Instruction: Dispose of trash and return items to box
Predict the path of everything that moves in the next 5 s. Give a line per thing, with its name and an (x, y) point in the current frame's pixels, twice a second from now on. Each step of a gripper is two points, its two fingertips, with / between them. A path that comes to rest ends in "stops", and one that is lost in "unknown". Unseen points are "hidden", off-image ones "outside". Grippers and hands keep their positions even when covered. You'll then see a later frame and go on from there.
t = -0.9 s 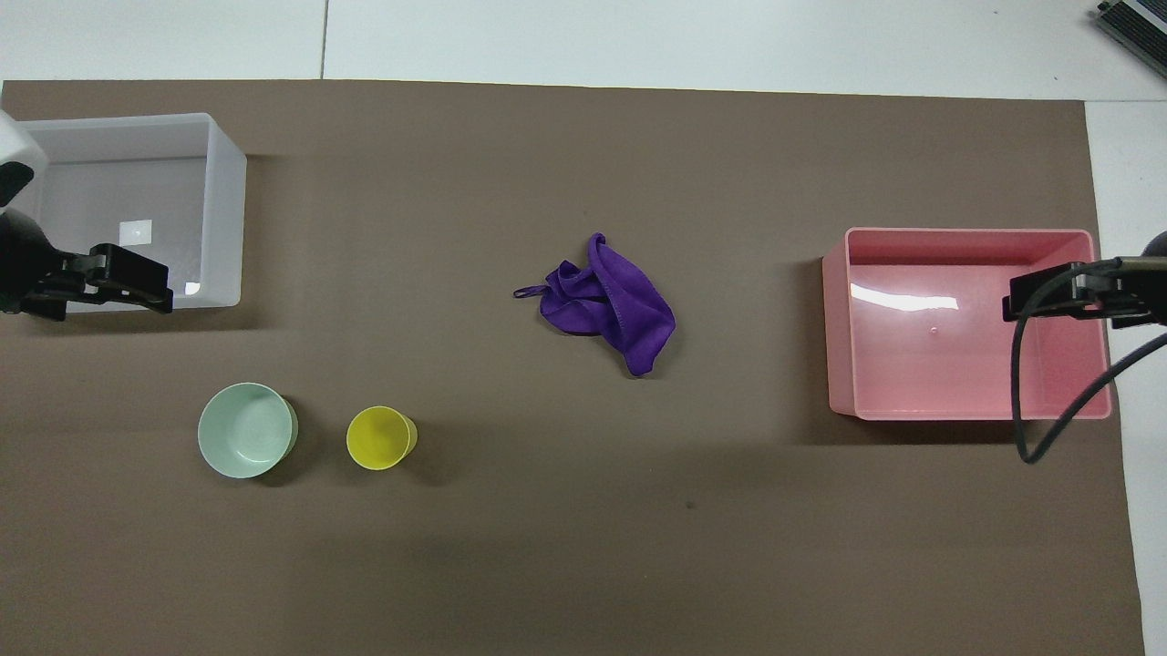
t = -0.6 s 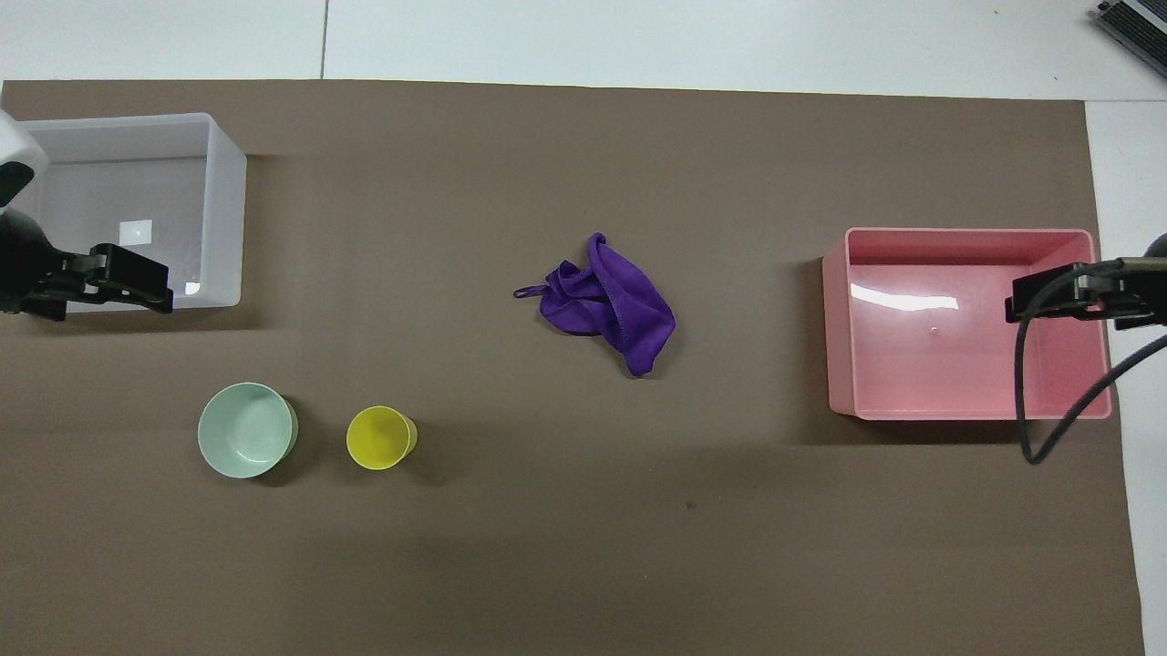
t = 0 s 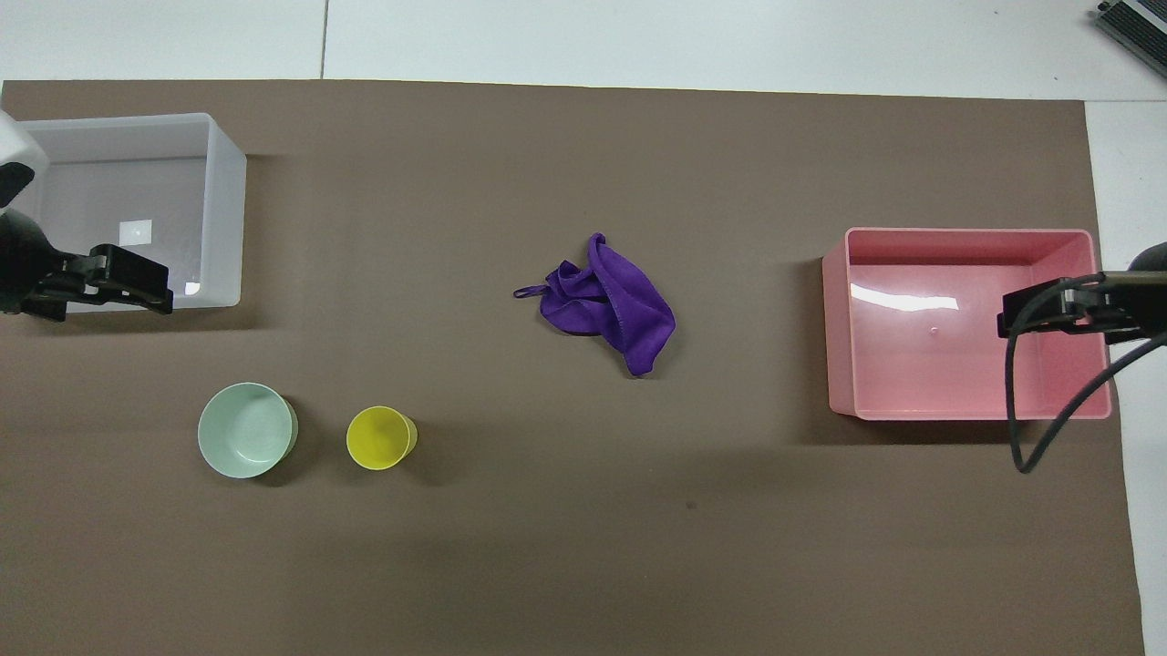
purple cloth: (609, 304) (609, 304) (609, 304) (609, 304) (609, 304) (613, 306) (699, 302) (887, 303) (955, 306) (952, 313) (938, 325)
mint green bowl: (246, 430) (246, 430) (246, 430) (246, 430) (246, 430) (245, 420) (187, 351) (113, 265) (109, 231) (127, 225) (134, 231)
robot's left gripper: (161, 301)/(60, 308) (149, 308)/(48, 315) (52, 391)/outside (177, 427)/(117, 433) (235, 427)/(196, 433) (220, 424)/(219, 424) (154, 362)/(153, 363) (67, 267)/(65, 267) (69, 215)/(67, 215) (85, 230)/(80, 231) (94, 203)/(42, 208)
robot's right gripper: (1107, 332)/(1005, 326) (1008, 304)/(916, 306) (847, 264)/(768, 273) (696, 269)/(628, 276) (635, 291)/(581, 299) (619, 303)/(613, 304) (685, 291)/(681, 291) (917, 296)/(912, 295) (1029, 293)/(1024, 293) (973, 312)/(968, 313) (1000, 303)/(939, 303)

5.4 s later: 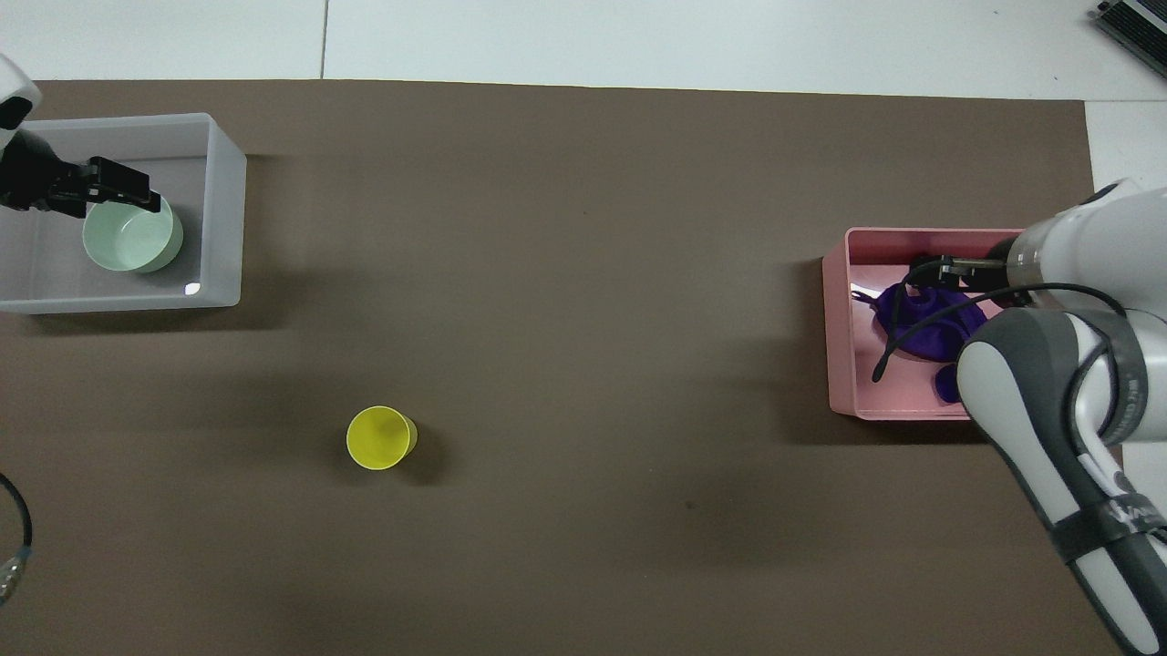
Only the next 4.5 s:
yellow cup: (381, 437) (381, 437) (381, 437) (370, 419) (318, 373) (163, 267) (101, 219) (101, 212) (113, 220) (111, 224)
robot's left gripper: (156, 203)/(84, 209) (286, 315)/(205, 316) (381, 420)/(319, 412) (357, 426)/(352, 425) (298, 374)/(295, 374) (115, 263)/(111, 264) (34, 212)/(30, 214) (73, 221)/(70, 222) (90, 210)/(51, 222) (70, 218)/outside
robot's right gripper: (991, 287)/(914, 278) (1027, 282)/(940, 265) (1117, 306)/(1016, 287) (1156, 317)/(1050, 296) (1151, 313)/(1045, 303) (1140, 320)/(1036, 315) stops

